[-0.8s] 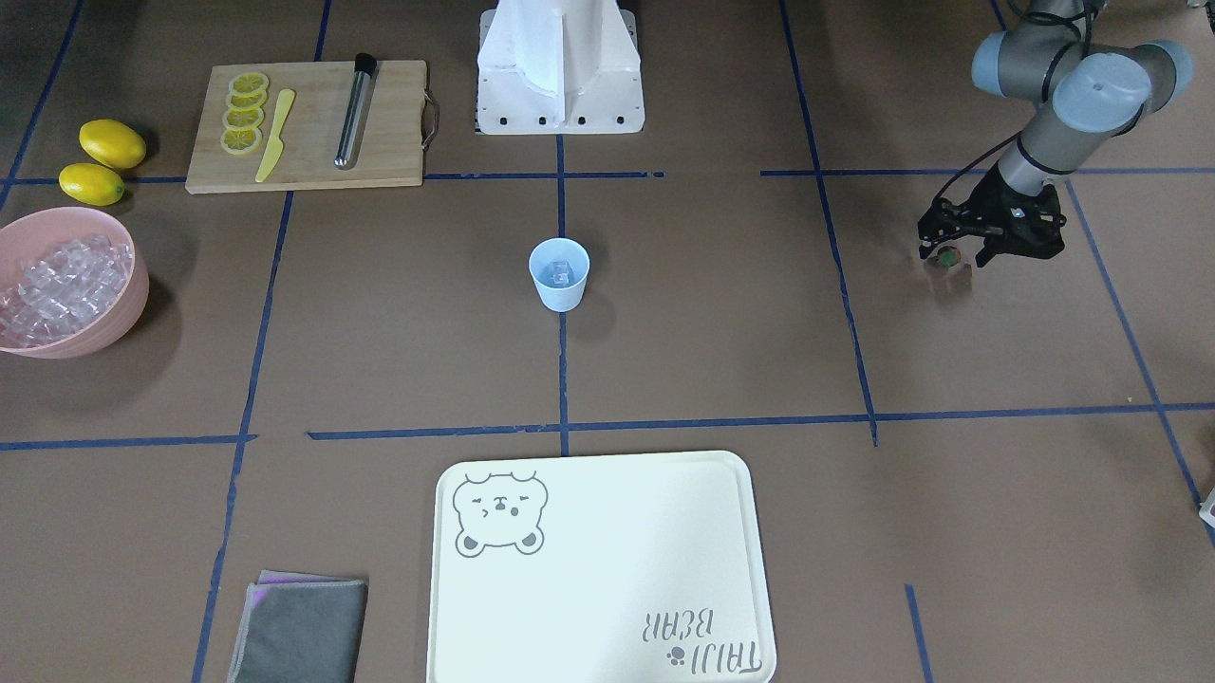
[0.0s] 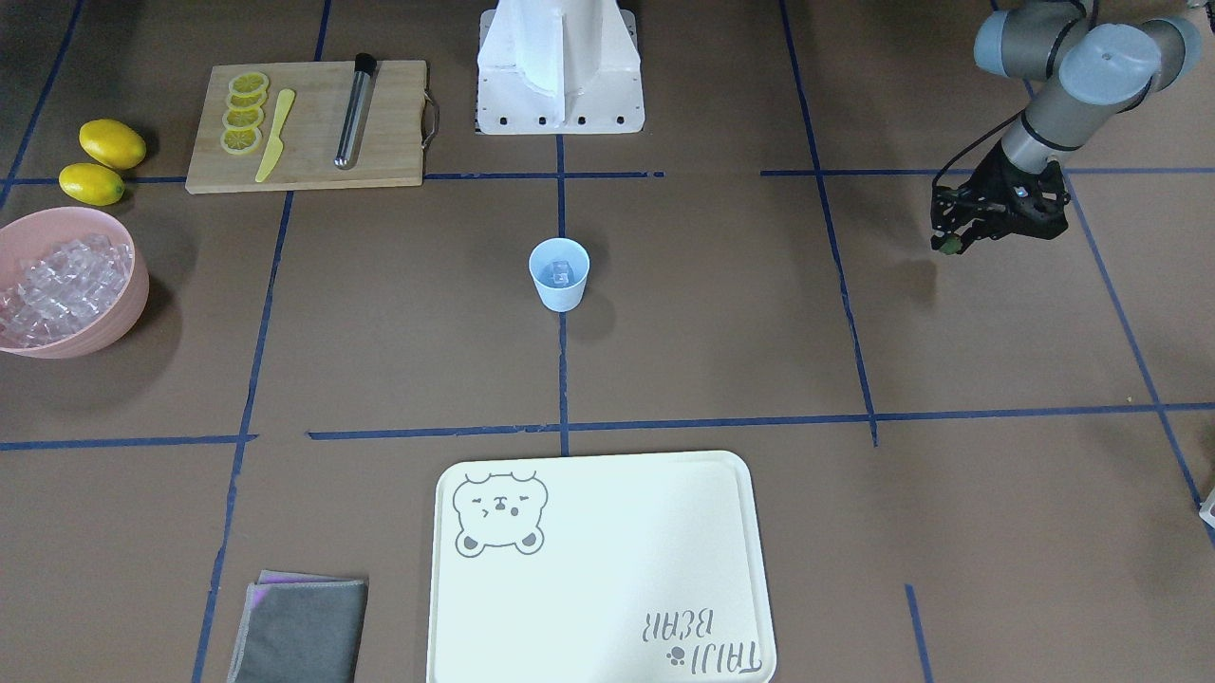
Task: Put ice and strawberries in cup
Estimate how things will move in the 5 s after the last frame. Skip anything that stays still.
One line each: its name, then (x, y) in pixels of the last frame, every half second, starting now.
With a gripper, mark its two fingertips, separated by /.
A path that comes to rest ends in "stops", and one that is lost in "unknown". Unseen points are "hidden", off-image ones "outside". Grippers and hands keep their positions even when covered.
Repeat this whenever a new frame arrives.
red strawberry with green top: (949, 245) (891, 214) (827, 187) (683, 211) (591, 234) (580, 253) (568, 273) (561, 286) stops
robot's left gripper: (953, 245)/(932, 241) (926, 208)/(903, 204) (841, 192)/(815, 188) (696, 191)/(669, 190) (588, 250)/(561, 250) (568, 256)/(542, 256) (569, 253)/(541, 254) (588, 246)/(521, 247) (618, 239)/(545, 234) (762, 235)/(688, 219) (977, 250)/(895, 227)

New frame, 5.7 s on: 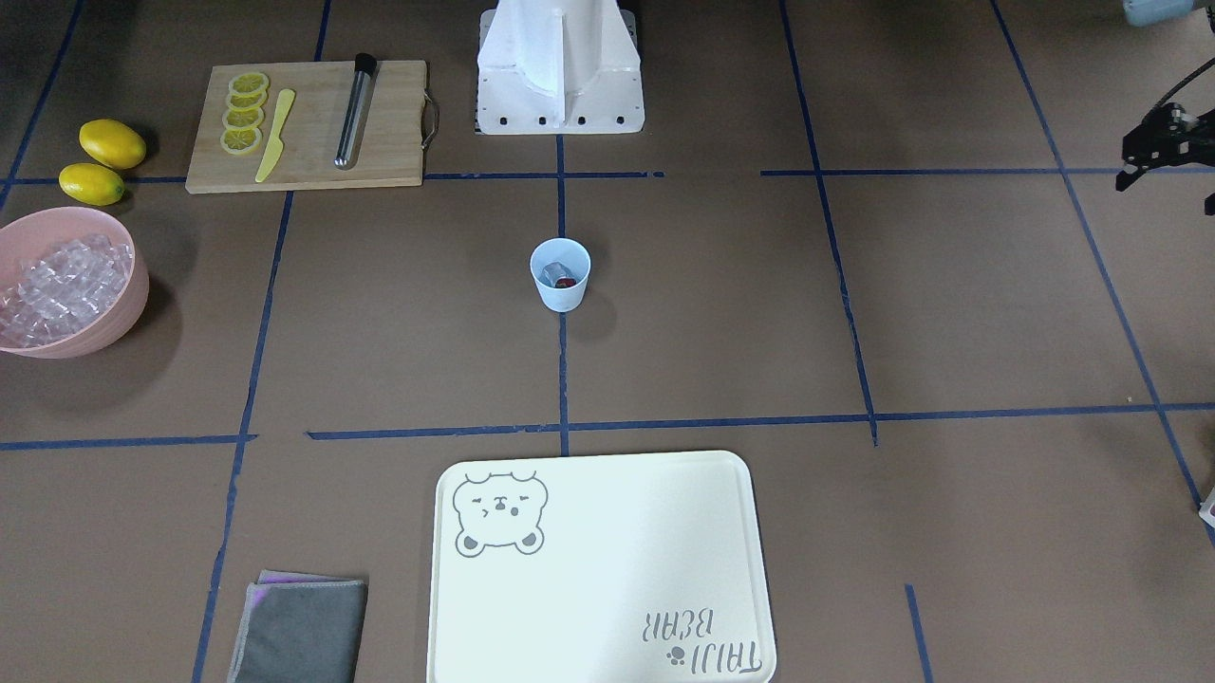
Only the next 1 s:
robot's left gripper: (1207, 208)/(1126, 186) outside outside

